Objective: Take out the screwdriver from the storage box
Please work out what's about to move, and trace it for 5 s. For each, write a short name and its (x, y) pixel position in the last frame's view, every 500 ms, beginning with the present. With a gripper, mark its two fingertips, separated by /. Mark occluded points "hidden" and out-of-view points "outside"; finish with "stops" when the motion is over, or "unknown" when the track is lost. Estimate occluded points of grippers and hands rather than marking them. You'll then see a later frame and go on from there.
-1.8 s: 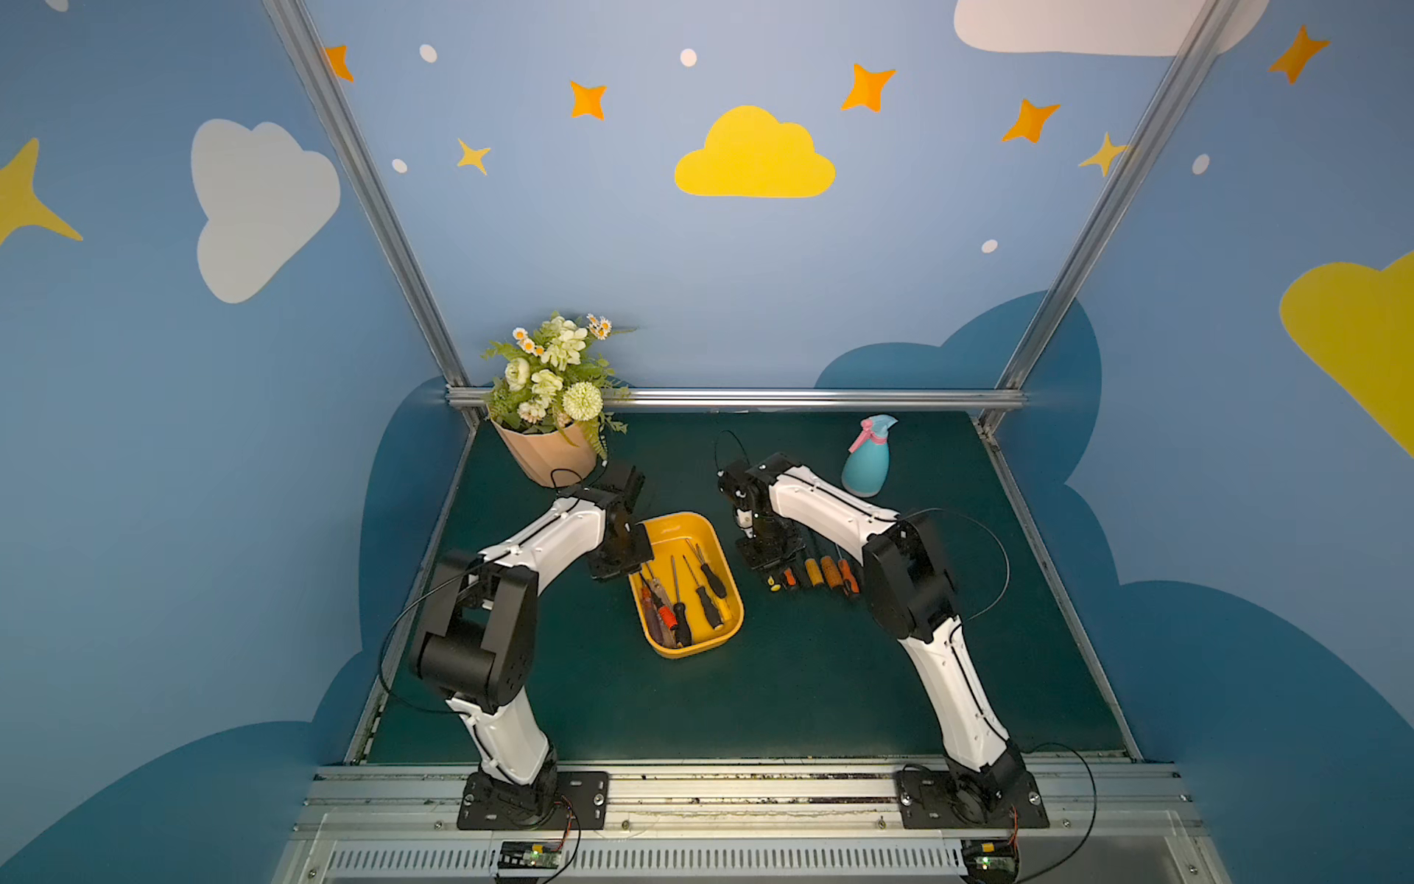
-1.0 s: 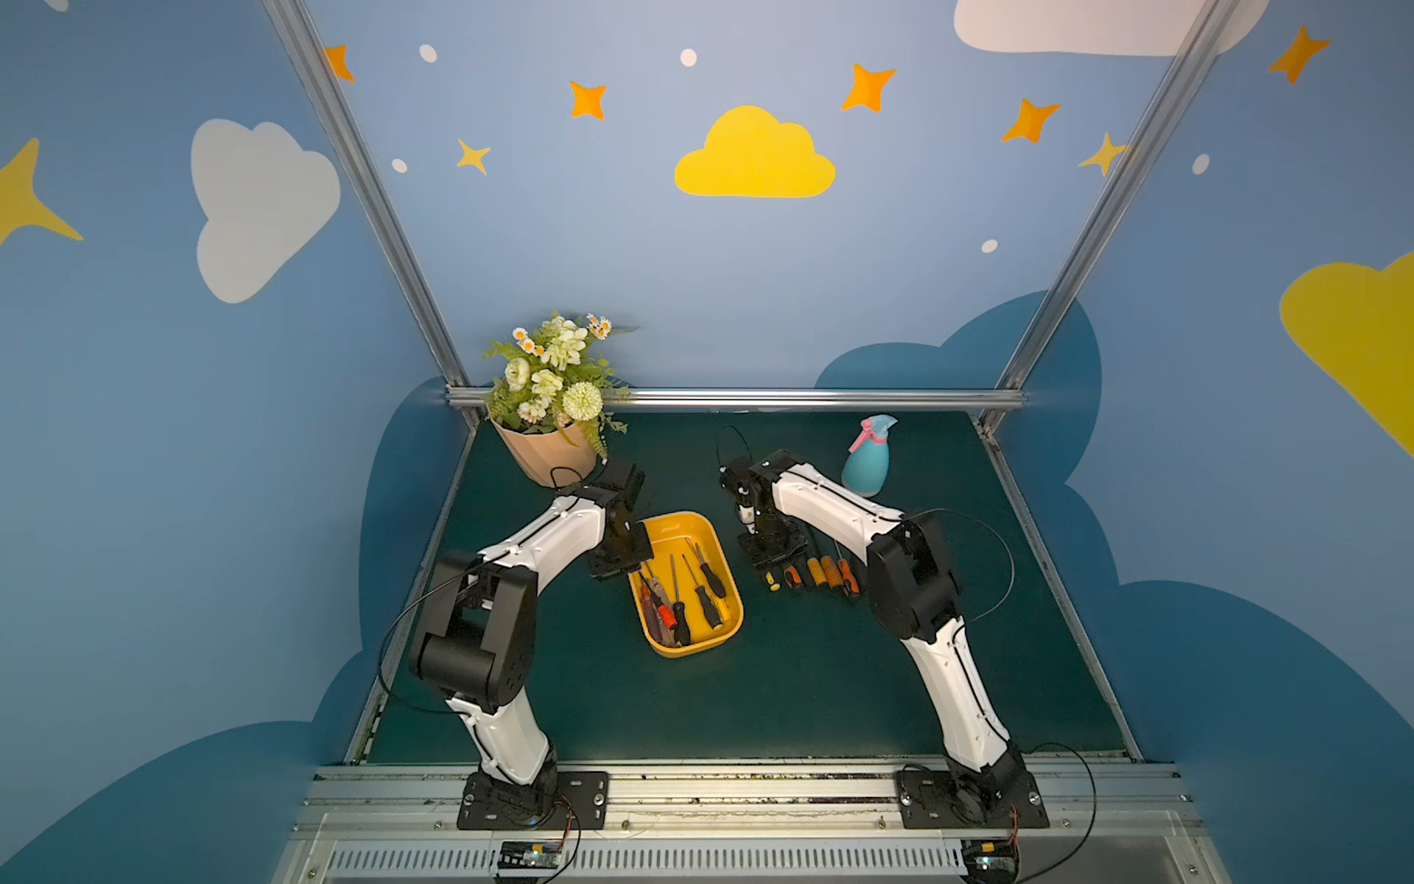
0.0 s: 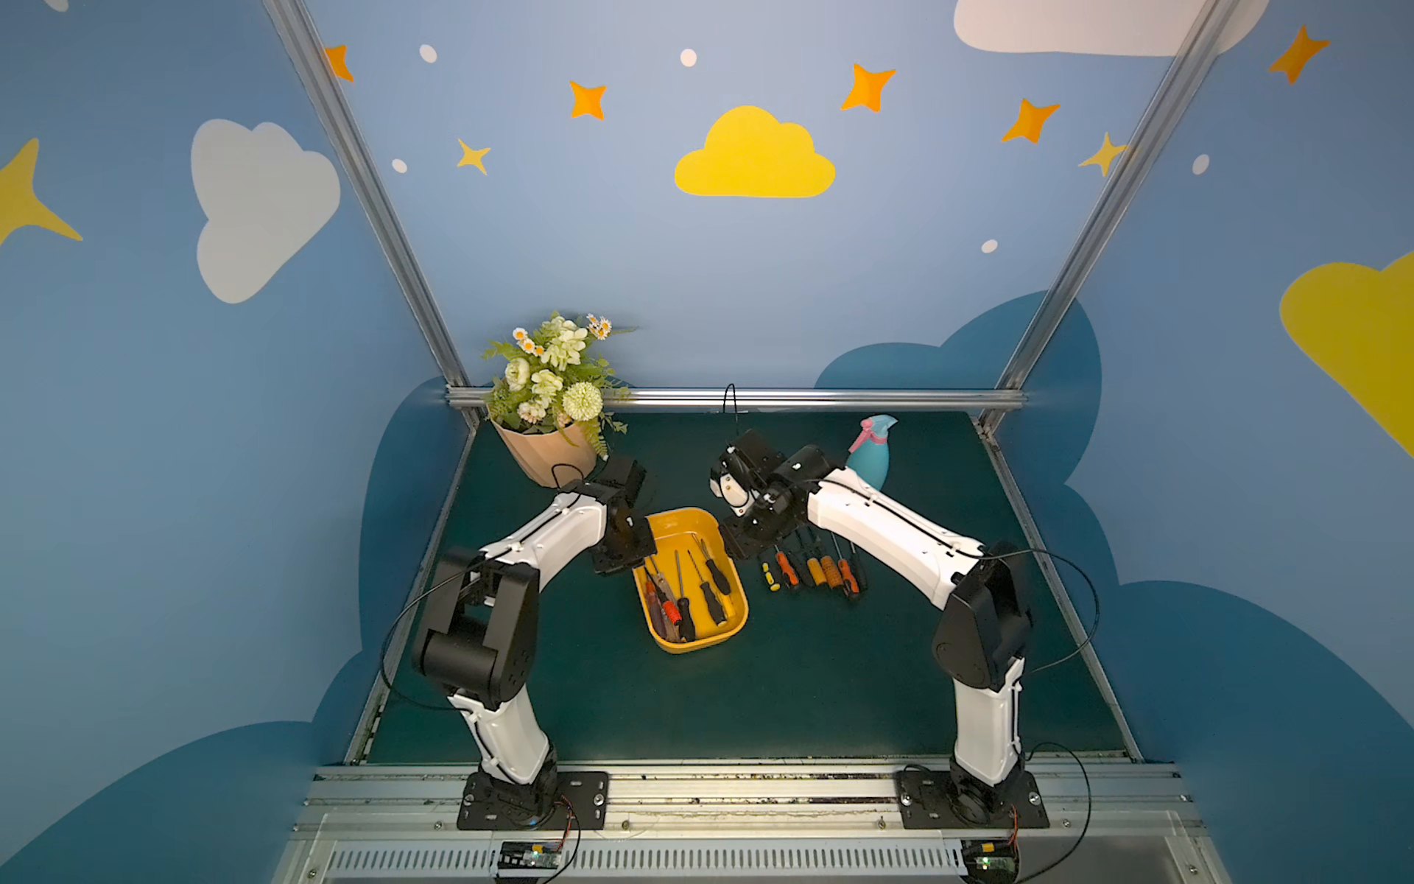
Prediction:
black screwdriver with yellow markings: (707, 588) (707, 588) (707, 588) (707, 588) (707, 589) (707, 590) (708, 584) (709, 568) (738, 546) (747, 561) (751, 566)
right gripper: (745, 552)/(762, 546) (713, 588)/(731, 581) (707, 605)/(724, 599) (705, 614)/(722, 608) (705, 614)/(721, 609) (705, 613)/(717, 609) (707, 607)/(718, 603) (711, 594)/(722, 590) (742, 568)/(753, 564) (747, 575)/(758, 570) (749, 577)/(760, 572)

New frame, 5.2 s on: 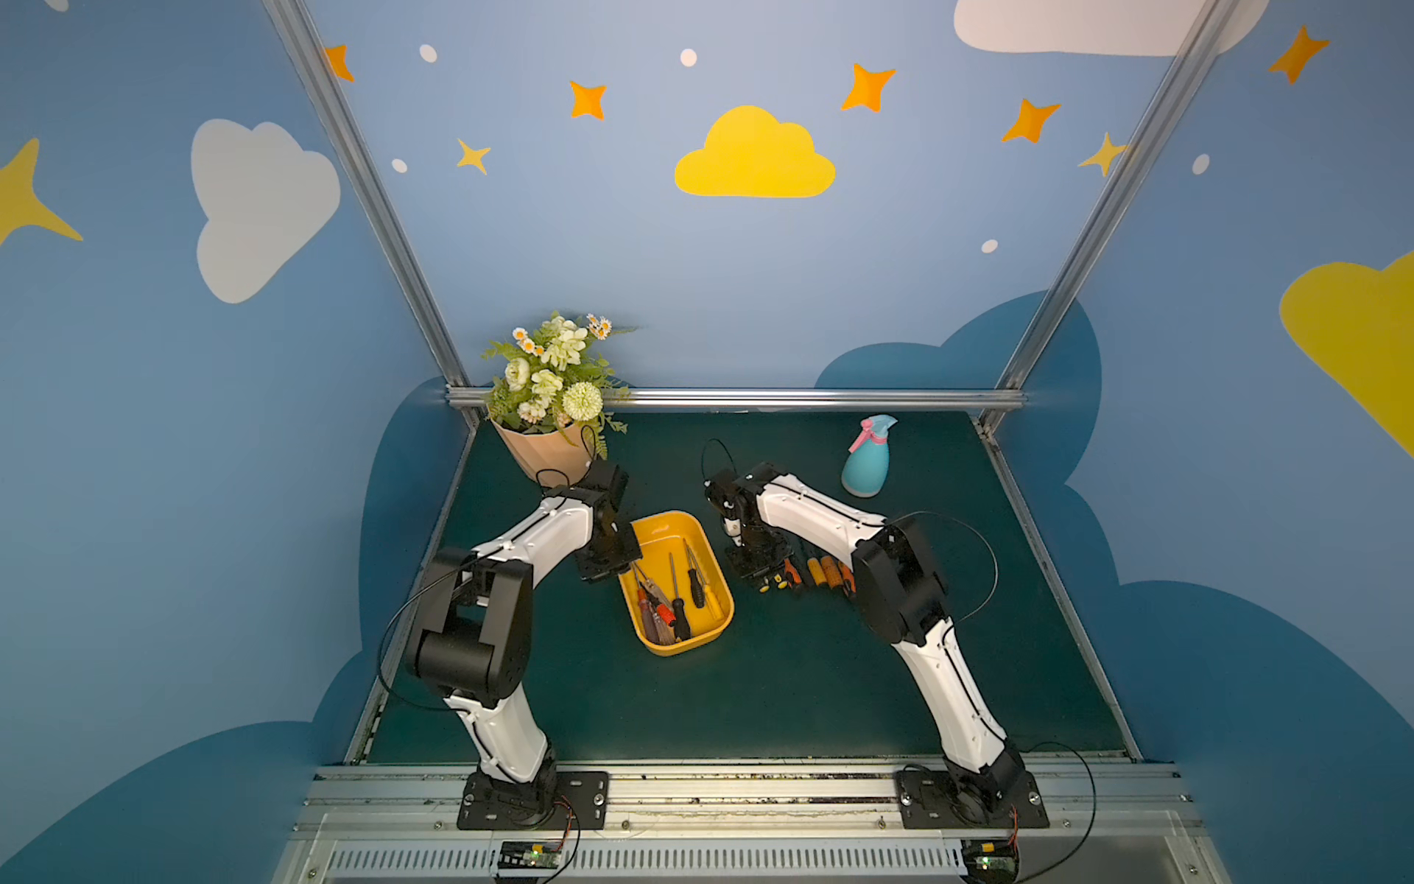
black screwdriver: (694, 577) (694, 577) (694, 577) (696, 566) (696, 565) (696, 566) (697, 567) (701, 563) (707, 553) (716, 544) (726, 541)
right gripper: (751, 577)/(762, 572) (747, 577)/(764, 572) (749, 564)/(766, 560) (742, 544)/(760, 537) (709, 571)/(726, 564) (697, 594)/(714, 588) (697, 595)/(711, 590) (703, 589)/(714, 585) (711, 579)/(722, 575) (722, 568)/(733, 564) (741, 566)/(752, 561)

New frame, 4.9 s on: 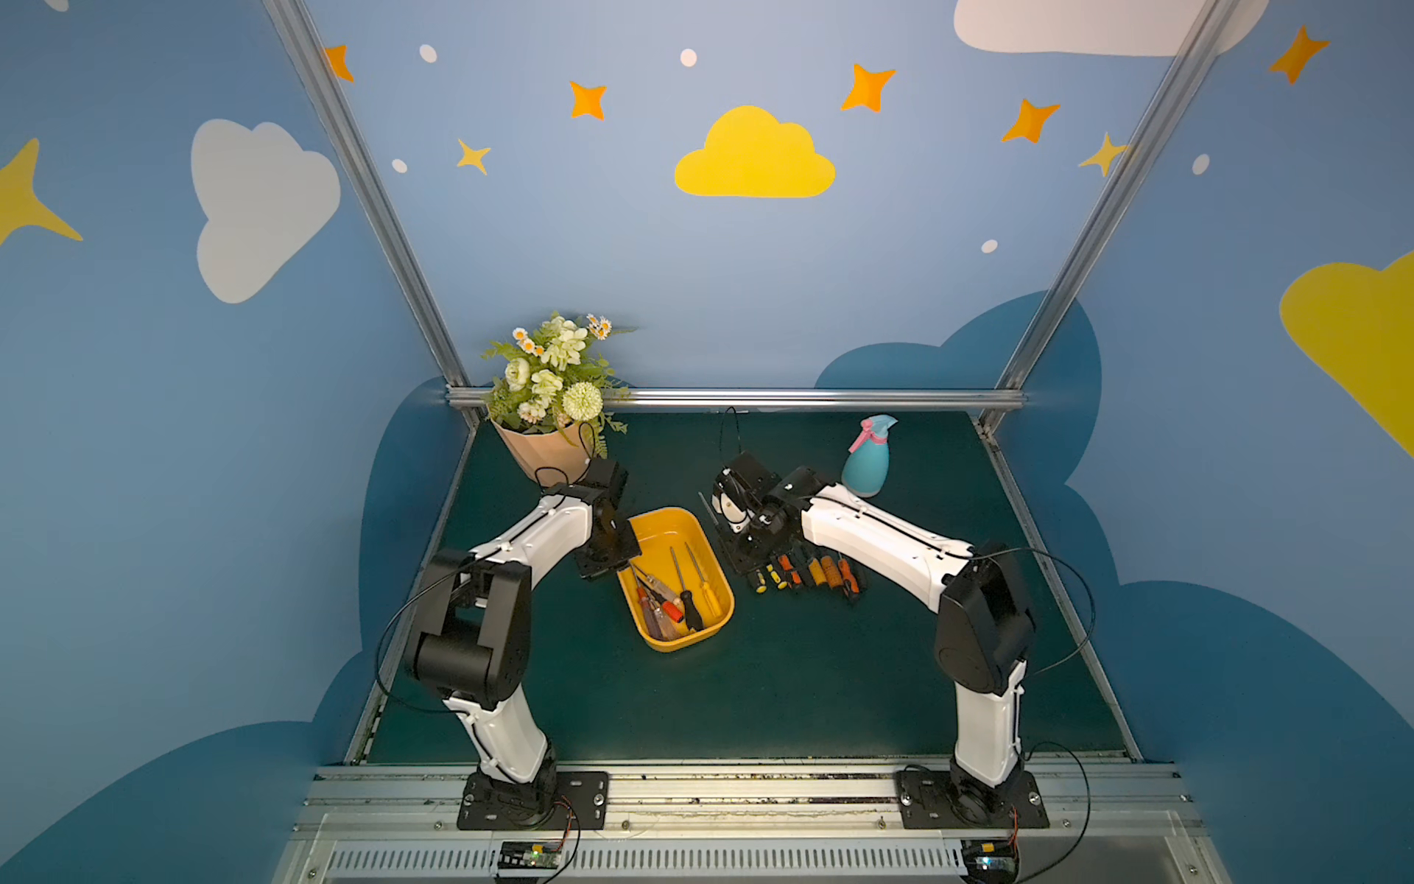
black screwdriver: (725, 537) (734, 555) (738, 561) stops
right gripper: (740, 564)/(751, 559) (742, 575)/(753, 570) (742, 577)/(753, 573) (742, 578)/(754, 573) (740, 571)/(757, 567) (738, 552)/(757, 547) (706, 572)/(723, 565) (685, 594)/(704, 588) (678, 607)/(696, 601) stops

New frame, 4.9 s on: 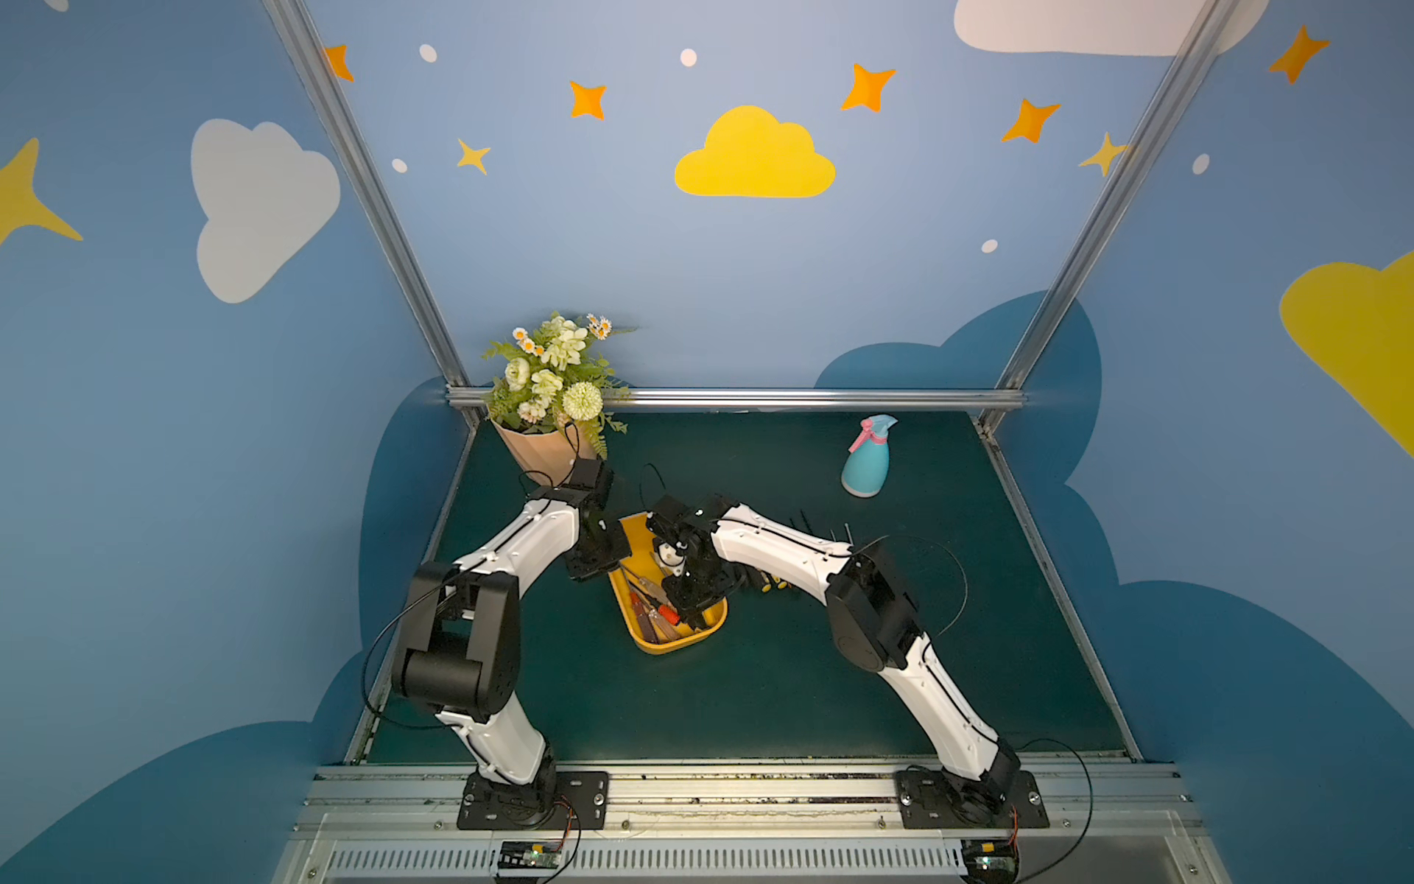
black screwdriver with orange cap: (687, 594) (690, 590) (703, 574) (716, 558) stops
right gripper: (685, 610)/(698, 606) (689, 606)/(702, 601) (703, 591)/(716, 586) (718, 575)/(731, 571) (724, 571)/(738, 567) (726, 572)/(740, 568) (724, 570)/(739, 565) (723, 560)/(743, 555) (709, 552)/(728, 547) (684, 580)/(701, 573) (679, 593)/(697, 584)

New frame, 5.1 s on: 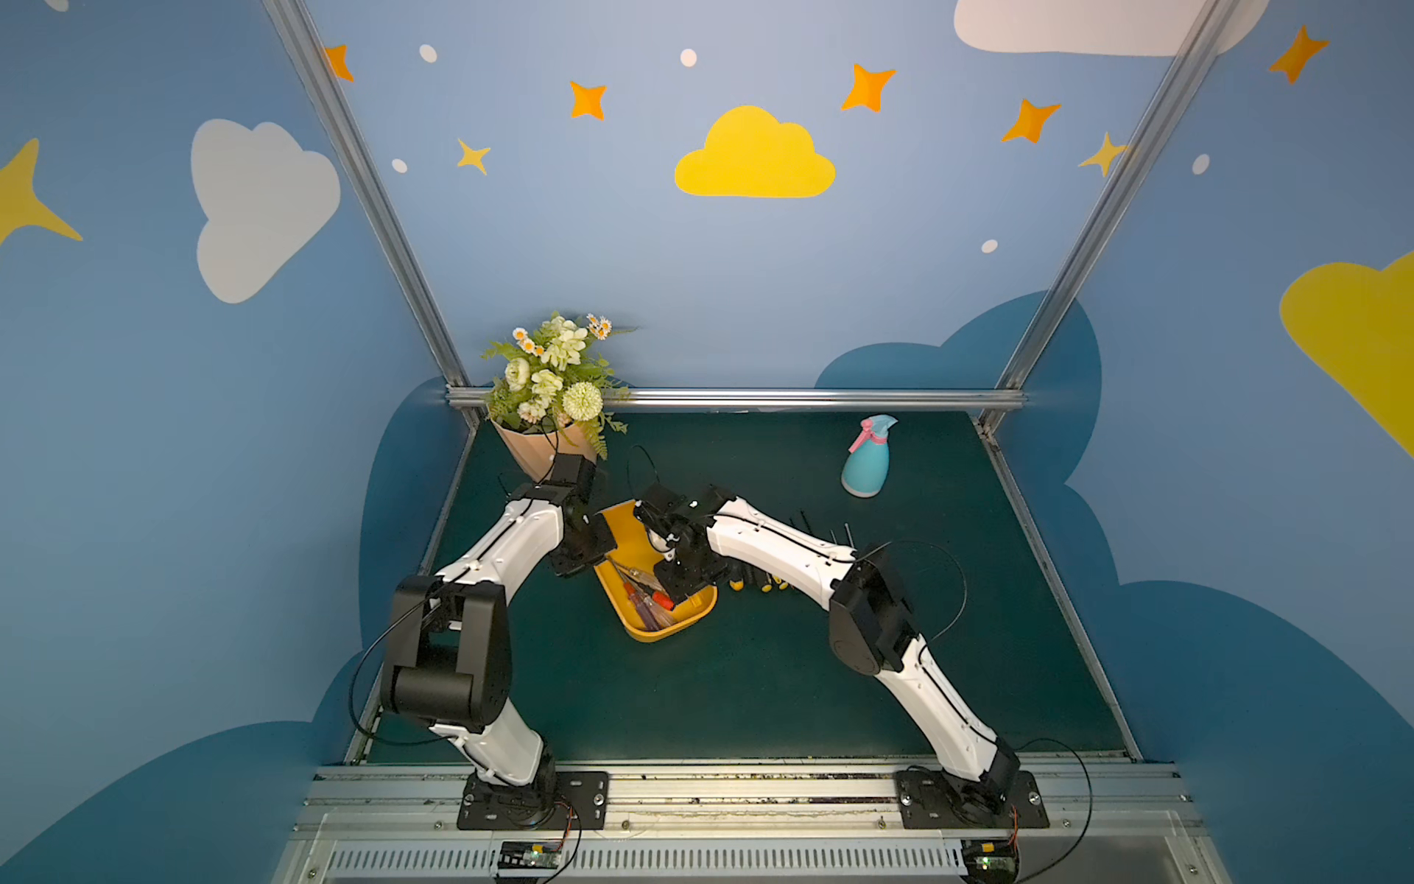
yellow-handled screwdriver: (683, 572) (687, 572) (686, 572) (690, 566) (696, 555) (702, 544) (707, 556) stops
right gripper: (678, 594)/(696, 586) (685, 596)/(698, 588) (688, 594)/(699, 587) (693, 587)/(704, 581) (698, 572)/(709, 567) (704, 558)/(715, 553) (708, 567)/(719, 562) (712, 567)/(723, 563) (716, 565)/(729, 560) (718, 562)/(735, 557) (702, 563)/(718, 563)

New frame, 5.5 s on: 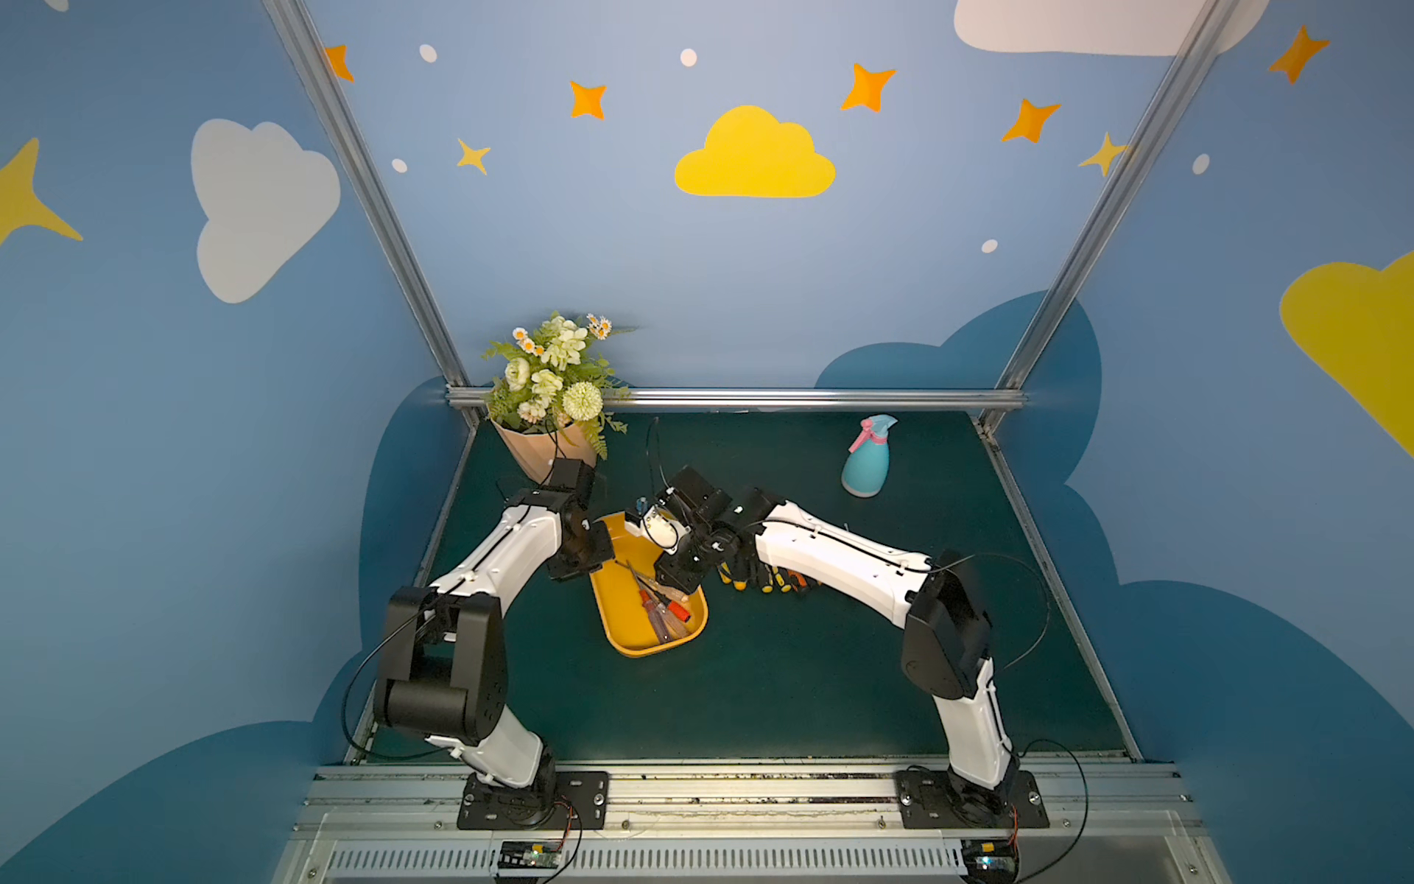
clear-handled screwdriver: (658, 586) (663, 586) (667, 585) (669, 583) (675, 577) (685, 554) (706, 545) (700, 561) (708, 559) stops
right gripper: (669, 583)/(685, 590) (663, 594)/(678, 599) (665, 595)/(678, 592) (669, 594)/(680, 587) (673, 583)/(684, 577) (685, 560)/(696, 554) (703, 550)/(714, 546) (697, 563)/(708, 558) (703, 561)/(714, 556) stops

